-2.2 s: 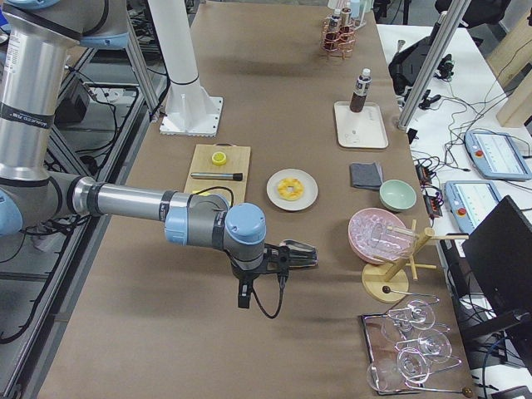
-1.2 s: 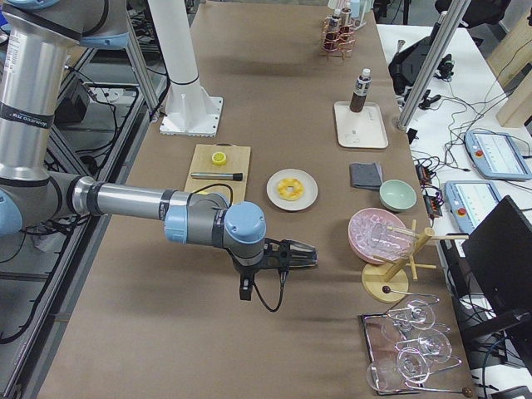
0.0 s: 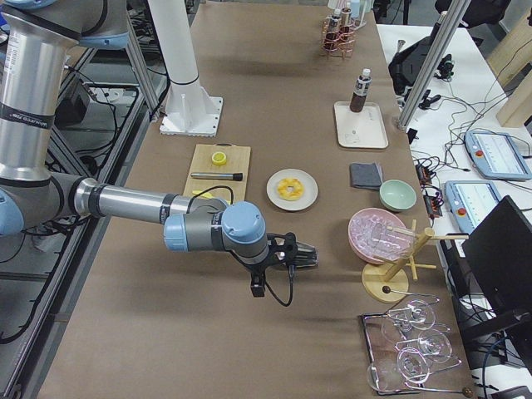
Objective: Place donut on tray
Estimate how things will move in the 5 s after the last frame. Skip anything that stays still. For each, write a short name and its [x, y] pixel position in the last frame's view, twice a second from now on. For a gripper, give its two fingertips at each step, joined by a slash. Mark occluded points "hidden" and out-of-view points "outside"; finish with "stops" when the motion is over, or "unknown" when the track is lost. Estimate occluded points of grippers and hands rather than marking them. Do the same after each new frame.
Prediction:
white round plate: [292, 190] [292, 190] [292, 190] [292, 190] [292, 190] [293, 187] [303, 178] [321, 161] [339, 145] [348, 138] [356, 131]
yellow donut: [290, 189] hidden hidden hidden hidden hidden [301, 177] [319, 160] [337, 144] [346, 136] [354, 130]
black robot gripper: [258, 296]/[257, 287] [274, 266]/[274, 257] [288, 239]/[289, 230] [287, 225]/[290, 217] [286, 222]/[289, 214] [283, 215]/[286, 208] [290, 202]/[293, 195] [306, 182]/[310, 176] [323, 163]/[326, 157] [333, 152]/[335, 146] [343, 142]/[344, 136]

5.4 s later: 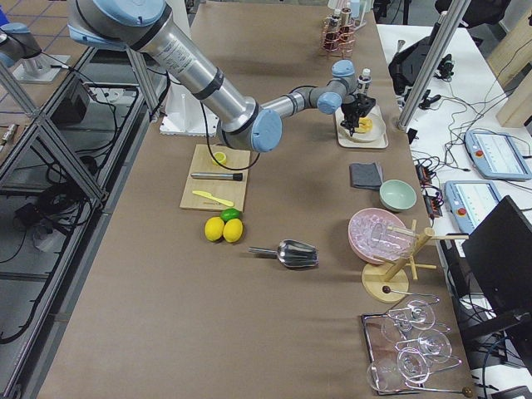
black robot gripper: [351, 134]/[350, 128] [340, 161]/[340, 154] [330, 187]/[331, 180] [311, 228]/[312, 220] [292, 267]/[292, 258] [279, 283]/[280, 273] [267, 299]/[267, 289] [257, 309]/[258, 299] [252, 313]/[253, 303] [246, 317]/[248, 307] [244, 318]/[246, 308]

